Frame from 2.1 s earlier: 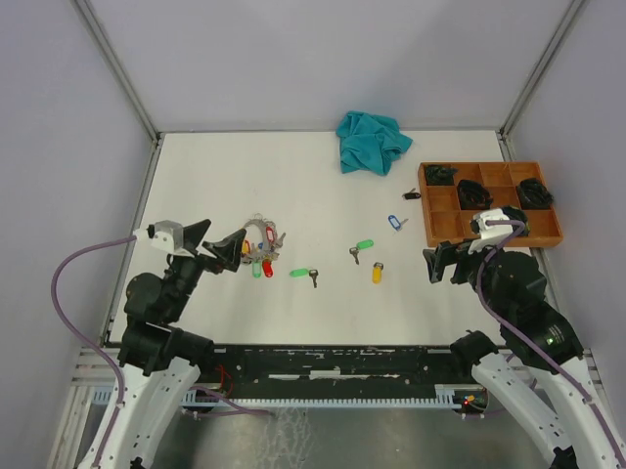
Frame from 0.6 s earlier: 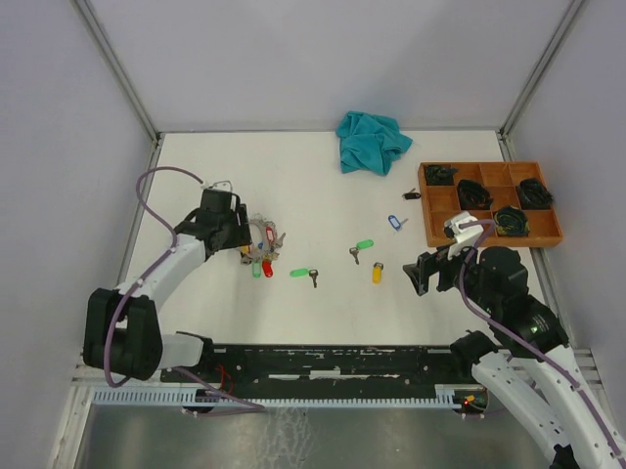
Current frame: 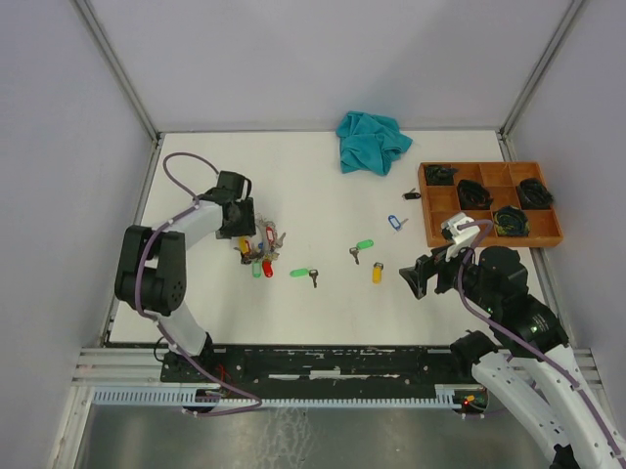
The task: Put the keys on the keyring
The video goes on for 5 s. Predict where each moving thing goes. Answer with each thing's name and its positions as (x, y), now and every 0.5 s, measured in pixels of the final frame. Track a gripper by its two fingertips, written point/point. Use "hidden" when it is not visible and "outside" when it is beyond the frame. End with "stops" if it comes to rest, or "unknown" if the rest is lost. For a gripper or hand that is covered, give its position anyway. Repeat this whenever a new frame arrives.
large keyring with tagged keys: (261, 243) (261, 243) (268, 245) (274, 230) (279, 225) (285, 224) hidden (295, 224) stops
robot's left gripper: (231, 237)/(249, 235) (241, 236)/(245, 236) (249, 230)/(253, 231) (256, 207)/(260, 209) (260, 203)/(264, 206) (264, 190)/(268, 193) (268, 189)/(272, 192) (272, 191)/(276, 195) stops
robot's right gripper: (400, 269)/(429, 251) (399, 270)/(427, 252) (395, 265)/(423, 247) (363, 244)/(386, 231) (336, 234)/(352, 220) (313, 235)/(324, 220) (300, 235)/(308, 223) (297, 233)/(302, 226) (292, 231)/(297, 223) stops

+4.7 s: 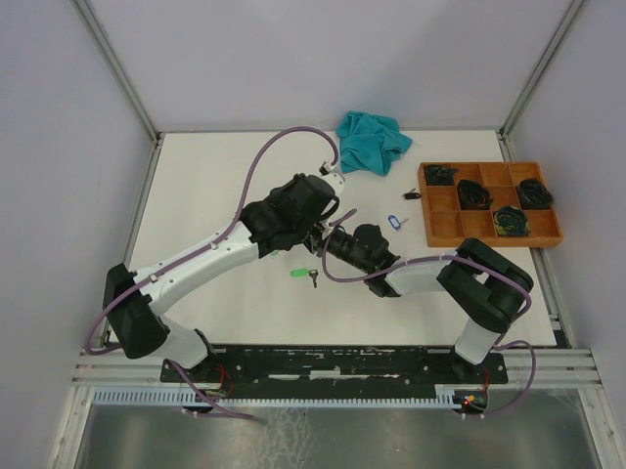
large keyring with tagged keys: (295, 226) (294, 227) (300, 238) (314, 256) (316, 257) (318, 256) (317, 250) (315, 242) (313, 232) (311, 223) (315, 225)
robot's left gripper: (275, 192)/(278, 195) (275, 193)/(279, 197) (284, 209)/(289, 212) (293, 248)/(307, 254) (287, 253)/(305, 255) (293, 250)/(305, 251) (301, 250)/(305, 250) (303, 245)/(303, 245) (298, 234)/(298, 234) (297, 223)/(297, 223) (303, 223)/(303, 223)
robot's right gripper: (291, 230)/(295, 223) (293, 228)/(293, 228) (311, 242)/(311, 242) (333, 264)/(333, 264) (335, 260)/(335, 260) (336, 262)/(336, 262) (335, 256)/(335, 256) (334, 253)/(334, 253) (338, 251)/(342, 243) (337, 243)/(341, 234) (327, 240)/(330, 234)

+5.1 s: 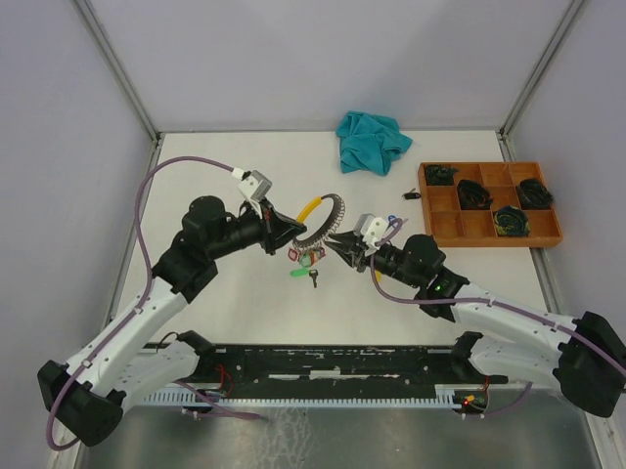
large keyring with tagged keys: (317, 227) (317, 227) (316, 226) (315, 225) (315, 225) (316, 224) (317, 223) (317, 223) (317, 225) (316, 234) (320, 255)
robot's left gripper: (305, 226)/(305, 226) (306, 227)/(306, 227) (305, 225)/(305, 225) (305, 224)/(305, 224) (305, 224)/(305, 224) (305, 223)/(305, 223) (305, 221)/(305, 221) (305, 222)/(305, 222) (305, 224)/(305, 224) (302, 233)/(305, 233) (294, 248)/(306, 245)
robot's right gripper: (325, 240)/(328, 235) (326, 236)/(327, 234) (325, 239)/(327, 236) (327, 241)/(328, 237) (328, 240)/(330, 237) (326, 240)/(328, 236) (325, 235)/(327, 232) (324, 233)/(326, 230) (325, 232)/(325, 232) (333, 238)/(333, 238) (339, 247)/(339, 247)

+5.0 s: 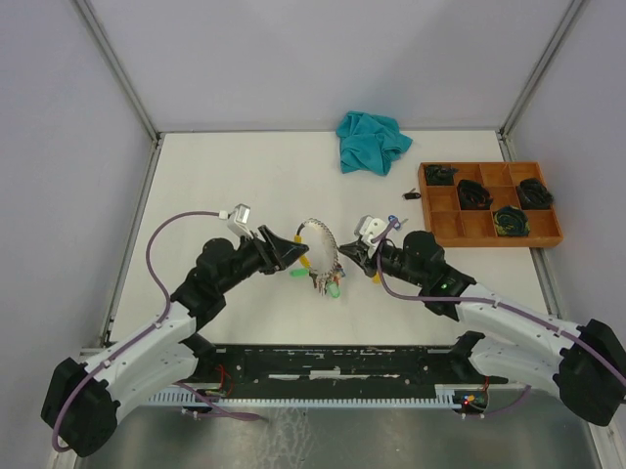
large keyring with tagged keys: (320, 255) (330, 260) (334, 270) (335, 279) (333, 279) (333, 281) (333, 285) (332, 289) stops
robot's left gripper: (294, 248)/(306, 245) (299, 250)/(312, 247) (315, 251)/(325, 259) (329, 262)/(336, 272) (328, 266)/(332, 280) (332, 270)/(334, 282) (334, 272)/(335, 279) (334, 275)/(334, 275) (332, 273)/(332, 273) stops
robot's right gripper: (339, 247)/(339, 247) (339, 253)/(339, 253) (342, 257)/(342, 257) (341, 267)/(341, 267) (338, 266)/(338, 266) (337, 271)/(337, 271) (335, 272)/(335, 272) (335, 275)/(335, 275) (336, 264)/(347, 237) (347, 269)/(357, 235) (345, 289)/(345, 262)

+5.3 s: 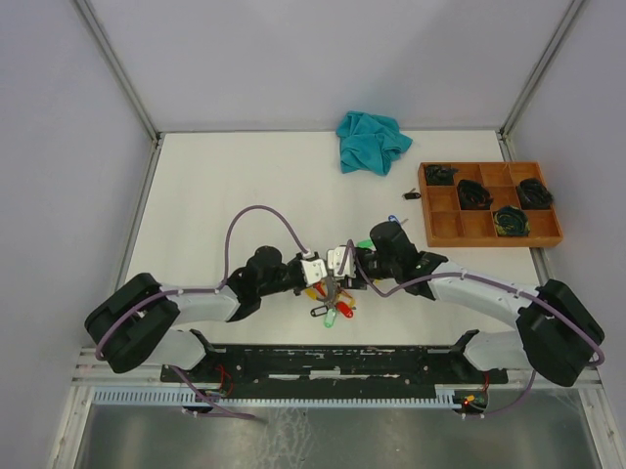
large keyring with tagged keys: (330, 291) (330, 291) (330, 291) (330, 290) (330, 289) (330, 289) (330, 289) (330, 286) (334, 276) (338, 271) (342, 273)
robot's left gripper: (327, 271)/(327, 271) (326, 272)/(326, 272) (326, 272)/(326, 272) (328, 270)/(328, 270) (328, 270)/(328, 270) (328, 270)/(328, 270) (328, 270)/(328, 270) (328, 269)/(328, 269) (321, 250)/(326, 260) (326, 249)/(330, 258) (344, 240)/(347, 247)
robot's right gripper: (336, 281)/(336, 263) (331, 275)/(330, 265) (330, 272)/(329, 266) (333, 276)/(333, 271) (334, 271)/(334, 264) (332, 274)/(333, 268) (332, 273)/(332, 269) (330, 269)/(330, 269) (343, 262)/(343, 262) (344, 265)/(344, 265) (348, 266)/(348, 266)

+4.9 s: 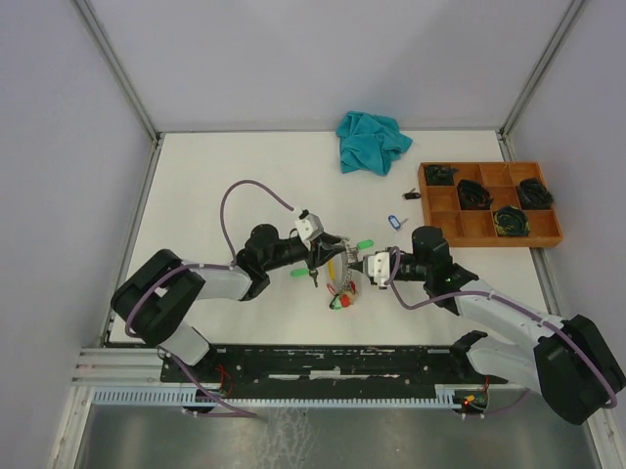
robot's left gripper: (341, 240)/(345, 247) (342, 250)/(345, 257) (332, 262)/(335, 269) (335, 266)/(337, 272) (345, 265)/(346, 271) (348, 268)/(348, 268) (341, 267)/(341, 267) (336, 261)/(336, 261) (336, 263)/(336, 263) (337, 267)/(337, 267) (331, 262)/(331, 262)
robot's right gripper: (348, 266)/(348, 266) (349, 267)/(349, 267) (348, 267)/(348, 267) (347, 268)/(347, 268) (346, 268)/(346, 268) (348, 269)/(348, 268) (354, 267)/(354, 259) (343, 262)/(344, 255) (341, 258)/(342, 252) (339, 255)/(340, 252) (349, 259)/(351, 254)

